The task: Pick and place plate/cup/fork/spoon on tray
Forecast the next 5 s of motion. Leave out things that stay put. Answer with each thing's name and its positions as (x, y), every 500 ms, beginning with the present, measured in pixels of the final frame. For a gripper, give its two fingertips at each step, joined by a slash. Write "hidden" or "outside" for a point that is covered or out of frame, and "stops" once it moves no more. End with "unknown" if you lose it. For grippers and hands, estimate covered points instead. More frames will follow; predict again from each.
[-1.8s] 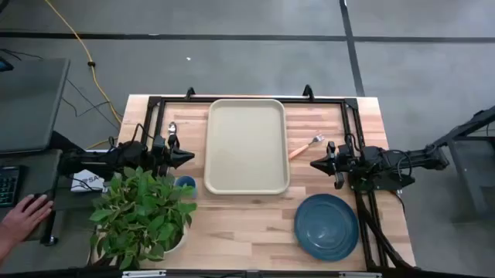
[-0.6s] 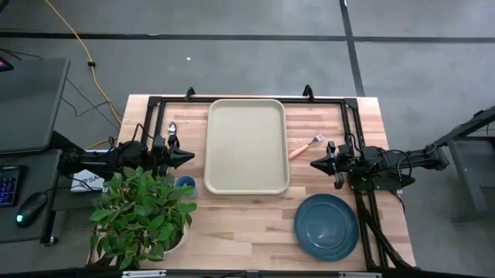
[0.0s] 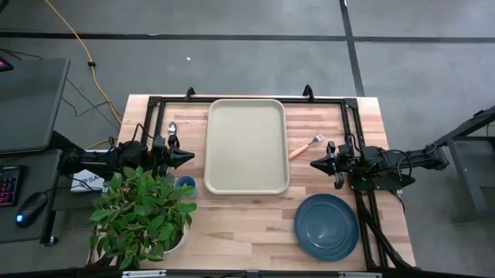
robot's left gripper: (194, 157)/(194, 157) (194, 157)/(194, 157) (180, 135)/(180, 135) (199, 122)/(200, 124) (181, 131)/(191, 134) (190, 148)/(200, 149) (187, 150)/(197, 152) (190, 158)/(193, 168) (193, 169)/(191, 180) (189, 171)/(186, 183) (189, 174)/(186, 184)

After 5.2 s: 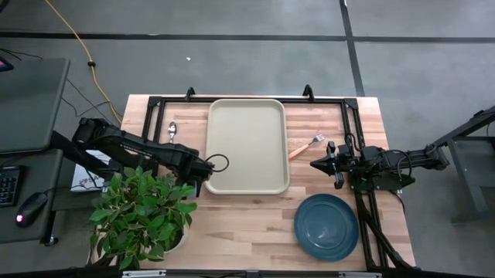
blue cup: (185, 188) (193, 175) (215, 174) (220, 177) (219, 177) (218, 177) (218, 174) stops
robot's left gripper: (189, 177)/(187, 182) (196, 166)/(196, 166) (215, 164)/(215, 164) (220, 166)/(220, 166) (219, 166)/(219, 166) (219, 166)/(219, 166) (219, 162)/(219, 167) (225, 139)/(227, 148) (233, 112)/(234, 120) (216, 107)/(216, 114) (216, 108)/(216, 116)
robot's right gripper: (310, 164)/(310, 164) (310, 164)/(310, 164) (310, 164)/(310, 164) (310, 164)/(310, 164) (310, 164)/(310, 164) (310, 164)/(310, 164) (310, 164)/(310, 164) (310, 164)/(310, 164) (310, 161)/(310, 161) (351, 112)/(351, 112) (325, 123)/(328, 118)

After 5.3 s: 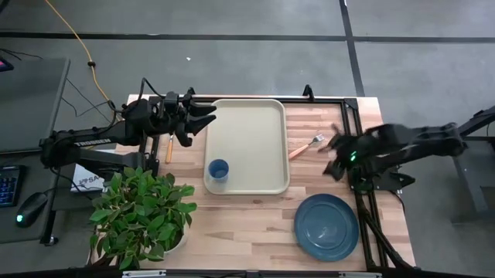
blue plate: (326, 227) (326, 227) (326, 227) (303, 207) (279, 187) (262, 150) (253, 133) (247, 137) (245, 141) stops
robot's left gripper: (216, 109)/(215, 116) (216, 109)/(215, 116) (216, 108)/(215, 116) (216, 108)/(215, 116) (216, 108)/(215, 116) (215, 108)/(214, 115) (205, 96)/(203, 105) stops
robot's right gripper: (323, 176)/(330, 169) (328, 198)/(336, 191) (329, 202)/(335, 195) (337, 211)/(337, 211) (304, 201)/(304, 201) (288, 127)/(288, 127) (274, 129)/(274, 129) (272, 136)/(272, 136) (271, 139)/(271, 139) (269, 138)/(275, 138) (294, 128)/(300, 124)

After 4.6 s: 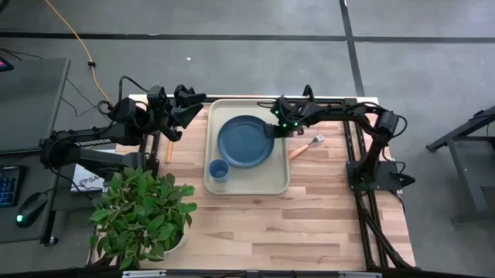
spoon with wooden handle: (170, 143) (170, 143) (170, 143) (170, 143) (170, 143) (170, 143) (170, 143) (171, 142) (179, 132) (210, 107) (254, 133)
robot's left gripper: (205, 96)/(203, 104) (206, 96)/(204, 104) (211, 101)/(210, 109) (213, 104)/(213, 111) (199, 101)/(206, 105) (170, 145)/(179, 146) (167, 147)/(175, 146) (169, 149)/(171, 149) (180, 136)/(180, 136) (207, 118)/(208, 118) (252, 138)/(252, 138)
robot's right gripper: (271, 136)/(277, 136) (300, 128)/(306, 124) (306, 133)/(305, 131) (312, 128)/(310, 123) (313, 126)/(311, 122) (312, 126)/(310, 122) (311, 127)/(309, 123) (311, 127)/(309, 123) (311, 127)/(309, 123) (301, 128)/(299, 126) (289, 128)/(287, 126)

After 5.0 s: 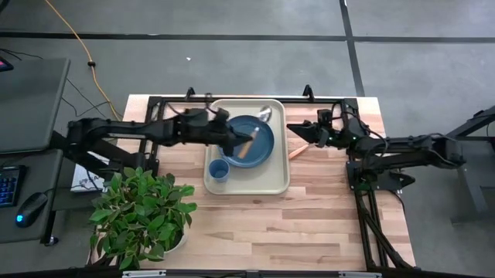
spoon with wooden handle: (254, 133) (262, 134) (267, 135) (269, 135) (271, 135) (280, 121) (265, 110) (258, 109) (257, 110) stops
robot's left gripper: (252, 138)/(252, 138) (265, 144)/(265, 144) (259, 133)/(259, 133) (266, 142)/(266, 142) (265, 139)/(266, 140) (233, 102)/(235, 107) (209, 92)/(208, 99) (208, 92)/(206, 98) stops
robot's right gripper: (289, 128)/(287, 126) (279, 129)/(277, 127) (283, 124)/(282, 121) (285, 122)/(283, 119) (285, 122)/(285, 122) (281, 114)/(281, 114) (257, 101)/(257, 101) (244, 103)/(244, 103) (244, 107)/(244, 107) stops

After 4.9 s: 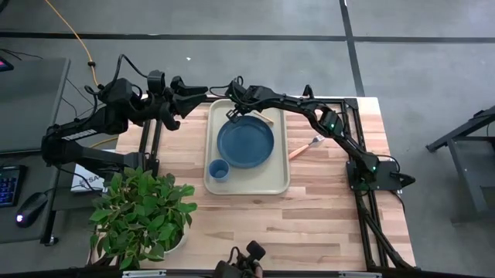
robot's right gripper: (240, 106)/(240, 106) (240, 110)/(241, 109) (241, 104)/(243, 101) (270, 102)/(270, 102) (276, 128)/(276, 128) (274, 128)/(274, 128) (272, 128)/(272, 128) (270, 118)/(270, 118) (262, 103)/(262, 103) (271, 121)/(271, 121) (265, 121)/(265, 121)

